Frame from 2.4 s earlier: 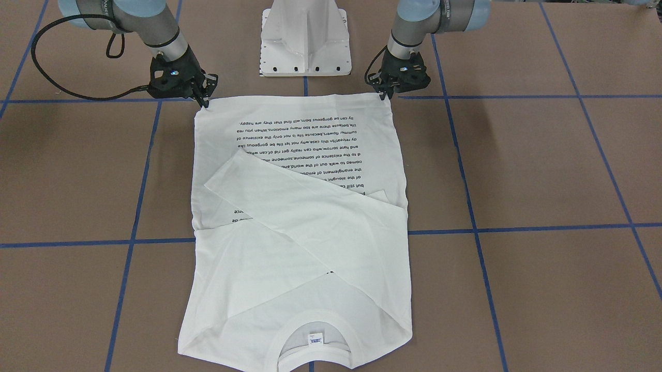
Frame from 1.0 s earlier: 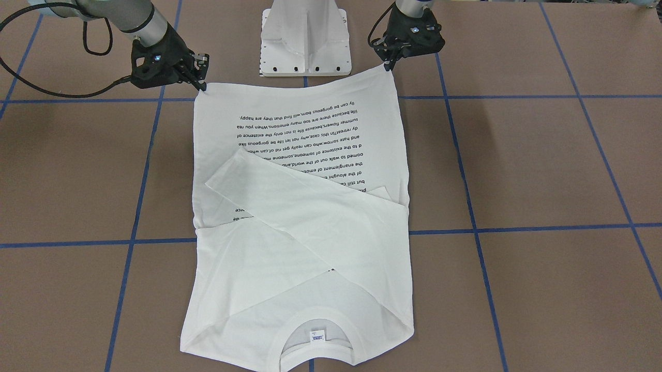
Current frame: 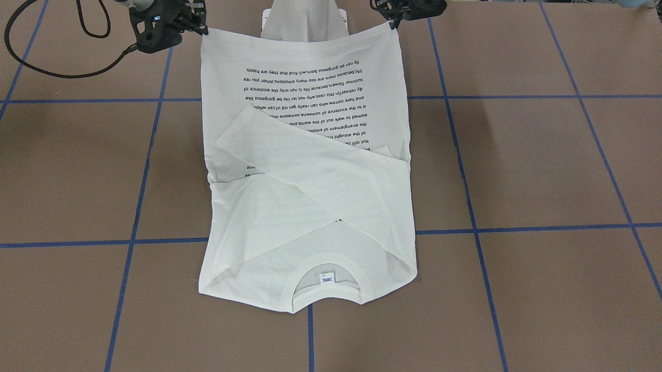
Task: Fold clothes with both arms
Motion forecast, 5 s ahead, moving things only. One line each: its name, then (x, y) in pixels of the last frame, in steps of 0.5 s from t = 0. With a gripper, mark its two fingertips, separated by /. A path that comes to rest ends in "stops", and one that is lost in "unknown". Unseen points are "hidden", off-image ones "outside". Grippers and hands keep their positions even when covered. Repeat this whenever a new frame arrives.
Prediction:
white T-shirt: (307, 168) (308, 168) (308, 168) (310, 184) (311, 197) (312, 205) (313, 213) (314, 218) stops
robot's left gripper: (393, 28)/(392, 28) (395, 18)/(394, 18) (401, 44)/(400, 44) (419, 71)/(418, 71) (432, 116)/(431, 116) (441, 174)/(440, 175) (436, 213)/(435, 213) (440, 241)/(439, 241) (442, 249)/(441, 250) stops
robot's right gripper: (207, 32)/(205, 33) (209, 19)/(208, 19) (206, 50)/(205, 51) (202, 84)/(202, 85) (203, 131)/(202, 131) (200, 181)/(198, 181) (203, 221)/(201, 221) (200, 243)/(199, 243) (190, 253)/(188, 252) (195, 251)/(194, 251) (208, 243)/(207, 243)

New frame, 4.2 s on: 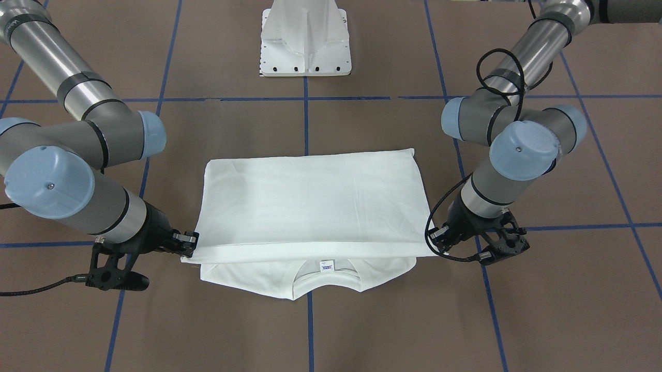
white T-shirt: (314, 219) (315, 219) (315, 219) (316, 219) (316, 219) (316, 219) (316, 219) (315, 219) (315, 219) (294, 207) (258, 185)
robot's left gripper: (442, 249)/(441, 250) (440, 248)/(439, 249) (437, 248)/(436, 249) (455, 249)/(432, 256) (468, 240)/(433, 250) (472, 230)/(436, 240) (471, 226)/(435, 236) (472, 226)/(436, 236) (473, 226)/(437, 237) (472, 225)/(436, 236) (464, 216)/(428, 227)
robot's right gripper: (190, 253)/(189, 253) (201, 248)/(199, 248) (209, 242)/(207, 242) (214, 248)/(199, 248) (225, 230)/(187, 231) (227, 180)/(192, 180) (231, 171)/(197, 170) (233, 167)/(201, 167) (225, 168)/(213, 168) (205, 158)/(204, 158) (167, 126)/(166, 125)

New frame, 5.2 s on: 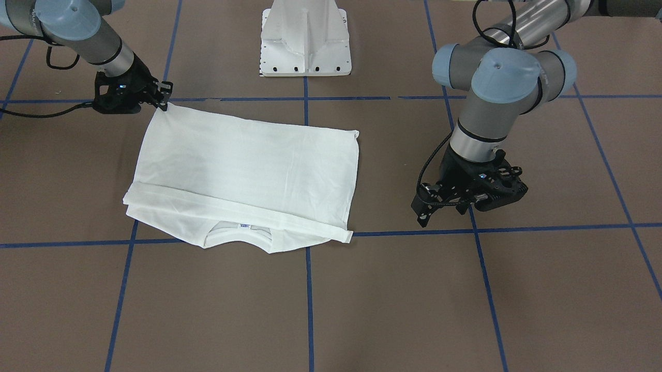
white T-shirt: (246, 178) (242, 157) (238, 136) (236, 127) (236, 127) (236, 127) (236, 127) (236, 127) (240, 131) (251, 140) (278, 167)
robot's left gripper: (459, 213)/(423, 224) (448, 209)/(413, 220) (445, 208)/(410, 218) (404, 177)/(369, 183) (356, 131)/(325, 136) (349, 121)/(319, 127) (348, 125)/(321, 132) (344, 130)/(323, 134) (334, 136)/(333, 136) (347, 155)/(346, 156) (380, 194)/(379, 194)
robot's right gripper: (166, 109)/(164, 109) (193, 57)/(192, 57) (218, 27)/(211, 29) (237, 48)/(206, 54) (220, 81)/(187, 87) (222, 86)/(188, 92) (222, 87)/(188, 93) (221, 88)/(187, 94) (221, 88)/(187, 94) (221, 89)/(187, 94) (220, 96)/(187, 100)

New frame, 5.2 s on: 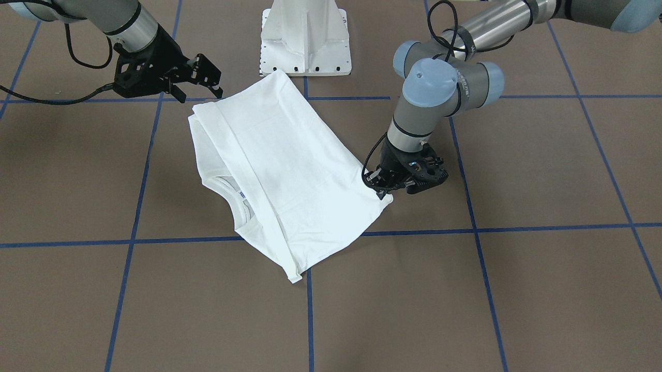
white T-shirt: (287, 176) (296, 196) (306, 226) (311, 240) stops
robot's left gripper: (386, 208)/(385, 208) (381, 259)/(380, 259) (384, 300)/(383, 301) (383, 314)/(379, 315) (411, 317)/(378, 324) (445, 273)/(409, 278) (461, 216)/(424, 217) (464, 203)/(427, 203) (462, 202)/(426, 202) (459, 201)/(423, 201) (450, 198)/(414, 199)
robot's right gripper: (220, 98)/(186, 103) (220, 100)/(186, 104) (219, 103)/(185, 107) (218, 106)/(183, 110) (221, 107)/(187, 111) (240, 122)/(204, 128) (270, 139)/(233, 146) (286, 149)/(252, 157) (288, 154)/(255, 161) (286, 154)/(253, 162) (270, 158)/(236, 165)

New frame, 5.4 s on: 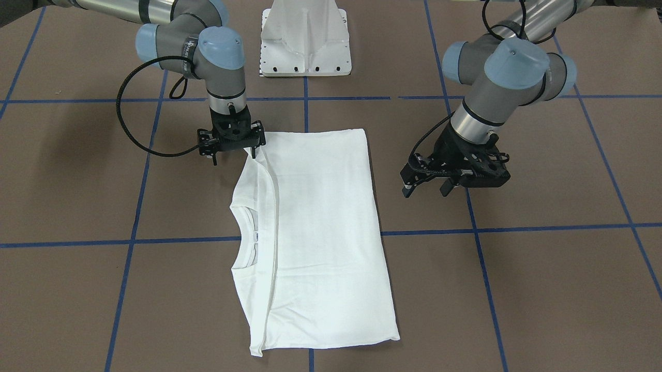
robot's left gripper: (441, 195)/(406, 195) (438, 193)/(403, 194) (438, 193)/(403, 194) (438, 194)/(402, 194) (437, 194)/(402, 193) (433, 194)/(398, 193) (431, 193)/(395, 192) (414, 181)/(380, 181) (374, 147)/(345, 152) (366, 132)/(338, 141) (369, 133)/(343, 142)
robot's right gripper: (251, 158)/(216, 164) (233, 151)/(197, 158) (264, 161)/(228, 170) (281, 178)/(246, 187) (273, 179)/(239, 188) (252, 182)/(216, 191) (225, 178)/(188, 187) (237, 164)/(198, 175) (249, 142)/(211, 152) (252, 136)/(213, 145) (252, 135)/(213, 144)

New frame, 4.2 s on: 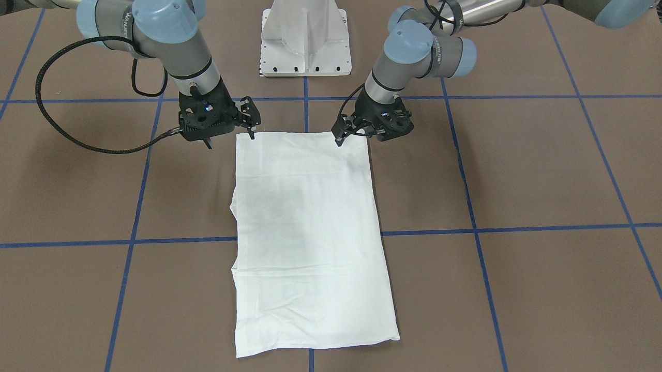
robot's left gripper: (366, 137)/(338, 145) (368, 131)/(341, 141) (369, 134)/(344, 143) (361, 137)/(348, 142) (353, 138)/(352, 138) stops
robot's right gripper: (251, 138)/(213, 147) (252, 136)/(213, 144) (252, 135)/(213, 144) (251, 135)/(212, 144) (251, 134)/(213, 143) (266, 125)/(230, 126) (275, 125)/(244, 114) (276, 140)/(249, 126) (280, 144)/(253, 129) (278, 147)/(251, 132) (276, 145)/(257, 134)

